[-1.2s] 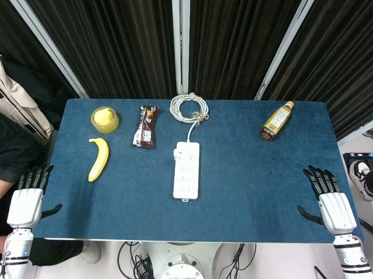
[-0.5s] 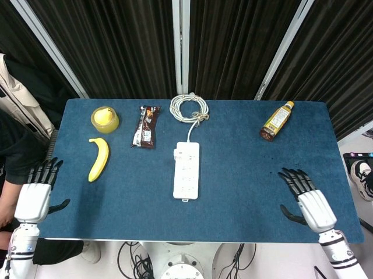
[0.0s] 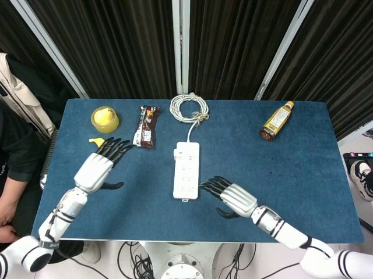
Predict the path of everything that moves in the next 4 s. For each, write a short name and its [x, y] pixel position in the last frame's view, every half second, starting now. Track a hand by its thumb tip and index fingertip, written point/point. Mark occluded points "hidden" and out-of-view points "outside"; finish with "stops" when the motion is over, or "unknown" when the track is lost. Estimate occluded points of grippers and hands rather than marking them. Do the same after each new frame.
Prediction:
white charger plug: [178, 154] [178, 154] [178, 154] [178, 154] [177, 154] [177, 153] [175, 151] [169, 149] [154, 157]
left robot hand: [124, 184]/[133, 146] [161, 174]/[177, 144] [179, 171]/[193, 149] [180, 166]/[190, 151] [182, 161]/[186, 152] [182, 160]/[186, 151] [181, 158]/[184, 149] [172, 157]/[177, 143] [150, 167]/[164, 141]
right robot hand: [217, 209]/[199, 186] [199, 207]/[181, 188] [196, 208]/[179, 189] [195, 208]/[178, 190] [195, 208]/[178, 190] [195, 208]/[179, 190] [196, 208]/[180, 189] [203, 206]/[188, 187] [226, 197]/[212, 175]

